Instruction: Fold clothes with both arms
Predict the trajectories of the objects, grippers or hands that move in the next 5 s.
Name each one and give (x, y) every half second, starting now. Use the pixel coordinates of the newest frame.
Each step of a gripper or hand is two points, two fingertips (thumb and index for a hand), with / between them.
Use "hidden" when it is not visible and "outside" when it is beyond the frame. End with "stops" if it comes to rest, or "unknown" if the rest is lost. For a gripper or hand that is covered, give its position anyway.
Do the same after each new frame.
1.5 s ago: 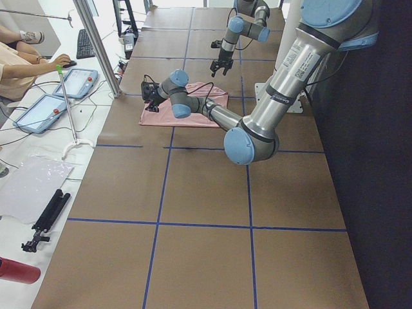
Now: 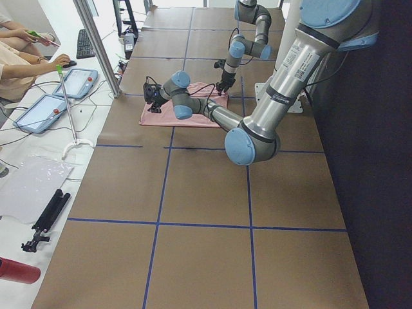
robot's left gripper: (149, 111)/(149, 105) (149, 111)/(149, 104) (159, 109)/(157, 102) (197, 114)/(194, 106) (225, 121)/(220, 113) (234, 124)/(229, 117) (235, 122)/(230, 116) (235, 123)/(230, 117) (235, 124)/(231, 119) stops
robot's right gripper: (219, 96)/(226, 93) (222, 95)/(222, 95) (223, 92)/(223, 92) (225, 88)/(225, 87) stops

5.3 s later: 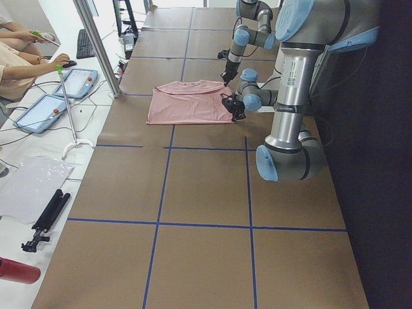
pink shirt: (191, 104) (192, 102) (192, 100) (186, 101) (182, 101) (181, 102) (179, 100) (177, 98) stops
robot's left gripper: (233, 120)/(233, 120) (235, 110)/(235, 110) (221, 96)/(221, 96) (193, 94)/(193, 94) (182, 100)/(182, 100) (173, 104)/(173, 104) (146, 109)/(146, 102) (149, 123)/(149, 109) (144, 148)/(151, 132) (130, 183)/(146, 165) (145, 213)/(159, 191)
robot's right gripper: (225, 87)/(226, 87) (229, 80)/(230, 80) (219, 68)/(219, 68) (187, 68)/(187, 68) (172, 73)/(173, 73) (169, 78)/(169, 78) (154, 79)/(159, 79) (153, 71)/(163, 70) (161, 41)/(168, 39) (176, 12)/(179, 9) outside

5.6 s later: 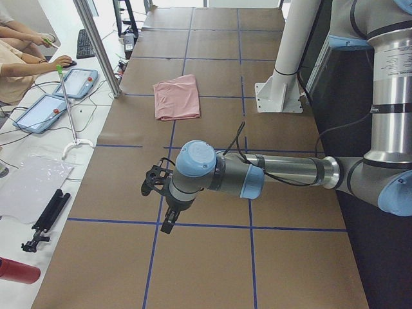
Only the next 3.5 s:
human hand on the right: (68, 59)/(73, 62) (69, 59)/(74, 63) (70, 60)/(76, 63) (66, 60)/(72, 63) (59, 60)/(63, 64) (51, 60)/(54, 64) (46, 60)/(48, 64) (46, 60)/(48, 64)
robot's left gripper: (166, 228)/(177, 204) (172, 228)/(181, 205) (173, 231)/(182, 209) (173, 225)/(183, 203) (175, 218)/(185, 197) (176, 216)/(186, 195) stops
robot's right gripper: (203, 0)/outside (203, 0)/outside (204, 2)/outside (204, 4)/outside (205, 6)/(204, 2) (205, 8)/(203, 3) stops

